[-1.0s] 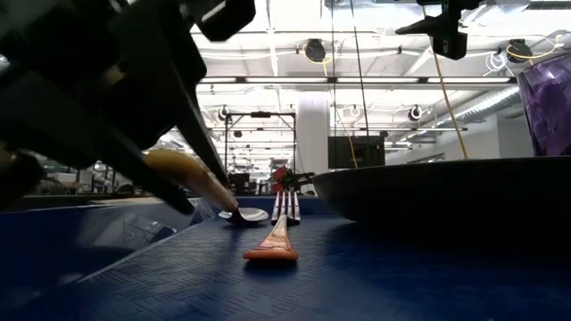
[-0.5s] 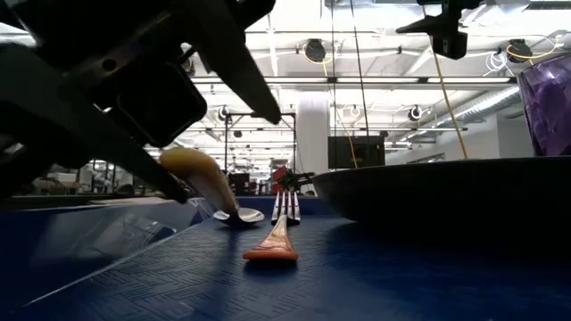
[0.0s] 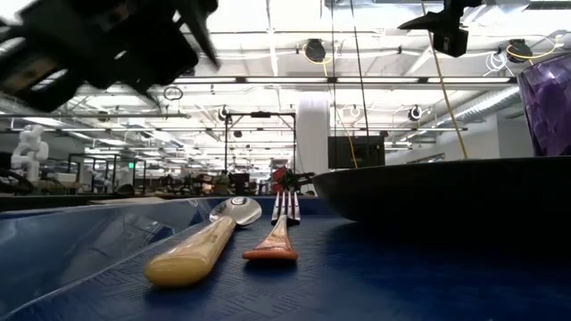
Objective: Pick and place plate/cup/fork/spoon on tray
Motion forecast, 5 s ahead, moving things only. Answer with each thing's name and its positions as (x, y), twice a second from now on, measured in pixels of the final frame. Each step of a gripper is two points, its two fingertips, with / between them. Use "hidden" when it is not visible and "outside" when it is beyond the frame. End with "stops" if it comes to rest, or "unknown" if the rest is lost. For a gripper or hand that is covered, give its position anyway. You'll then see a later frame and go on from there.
robot's left gripper: (165, 109)/(218, 68) (248, 33)/(258, 12) (259, 49)/(262, 40) (260, 51)/(260, 50) (250, 54)/(250, 54) (250, 61)/(250, 60) (207, 73)/(207, 73) (193, 76)/(193, 76) (193, 94)/(193, 94) (182, 100)/(182, 100) (169, 107)/(169, 107)
robot's right gripper: outside/(401, 27) (403, 1)/(400, 19) (402, 14)/(402, 15) (409, 38)/(409, 38) (427, 44)/(427, 44) (455, 31)/(455, 31) (471, 46)/(471, 46) (457, 60)/(457, 60) (454, 89)/(454, 89) stops

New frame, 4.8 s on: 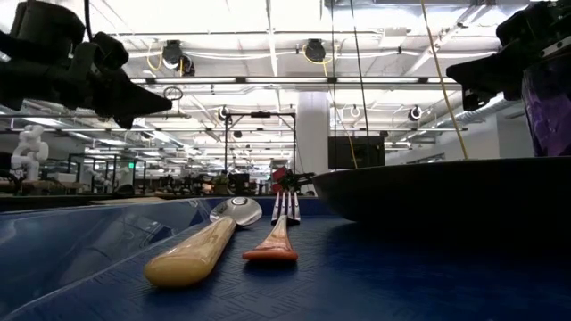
robot's left gripper: (173, 103)/(173, 103) (164, 96)/(164, 96) (155, 84)/(155, 84) (145, 83)/(145, 83) (138, 78)/(138, 78) stops

